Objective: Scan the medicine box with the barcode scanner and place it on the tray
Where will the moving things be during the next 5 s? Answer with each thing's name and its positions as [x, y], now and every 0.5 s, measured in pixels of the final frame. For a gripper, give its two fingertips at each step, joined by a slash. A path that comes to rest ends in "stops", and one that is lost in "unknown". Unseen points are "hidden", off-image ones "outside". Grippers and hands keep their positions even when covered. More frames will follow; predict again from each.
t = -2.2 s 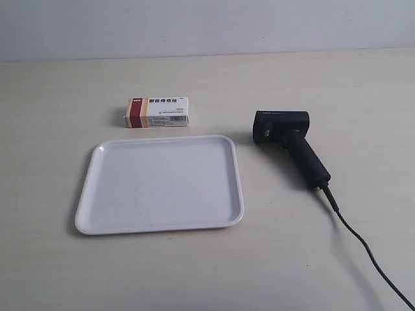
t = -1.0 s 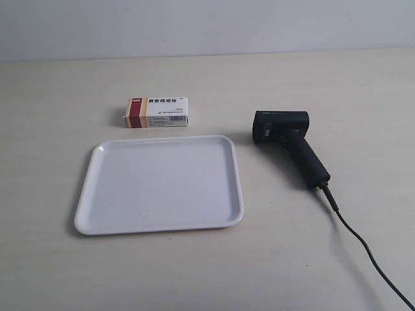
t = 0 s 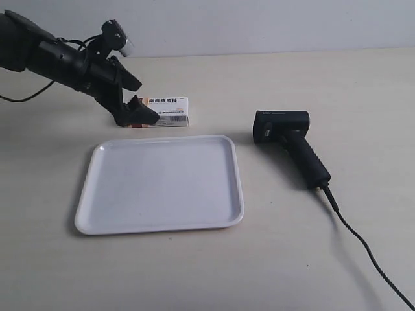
white and red medicine box: [157, 113] [159, 112] [161, 96] [143, 128] [139, 146] [138, 148] [138, 153] [138, 155] [137, 156] [140, 160] [143, 164]
black handheld barcode scanner: [292, 144] [292, 144] [292, 144] [292, 144] [292, 144] [292, 144] [292, 144] [303, 139] [313, 134] [304, 139] [295, 144]
robot's left gripper: [139, 87]/[156, 120] [154, 99]/[169, 128] [164, 95]/[169, 113] [152, 118]/[152, 145] [151, 131]/[150, 163] [142, 138]/[144, 170] [143, 139]/[145, 171] [140, 144]/[142, 175] [141, 145]/[144, 176] [149, 150]/[150, 180] [139, 158]/[150, 181]
robot's right gripper: outside outside outside outside outside [284, 117]/[327, 111] [272, 147]/[313, 133] [289, 133]/[318, 117] [298, 137]/[326, 119] [291, 136]/[320, 120] [280, 143]/[309, 133]

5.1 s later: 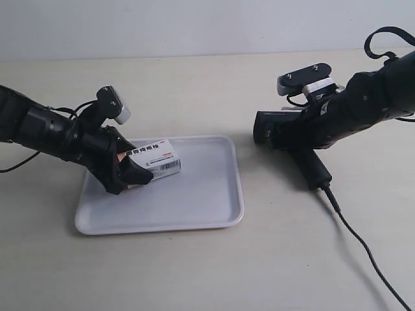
robot's left gripper: [140, 159]/[151, 181] [141, 155]/[154, 195] [138, 120]/[154, 160] [118, 110]/[118, 111] outside outside outside outside outside stops
robot's right gripper: [280, 144]/[308, 135] [278, 141]/[308, 134] [274, 133]/[314, 124] [344, 31]/[358, 28] outside outside outside outside outside outside [374, 5]/[374, 5]

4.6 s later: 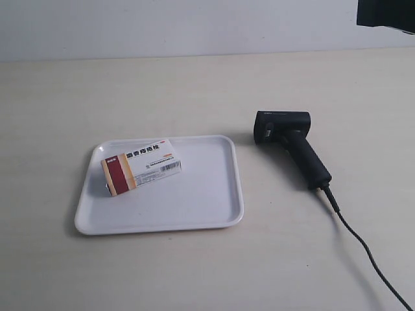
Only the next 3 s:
robot's right gripper: outside [384, 33]/[384, 33] outside outside outside outside outside

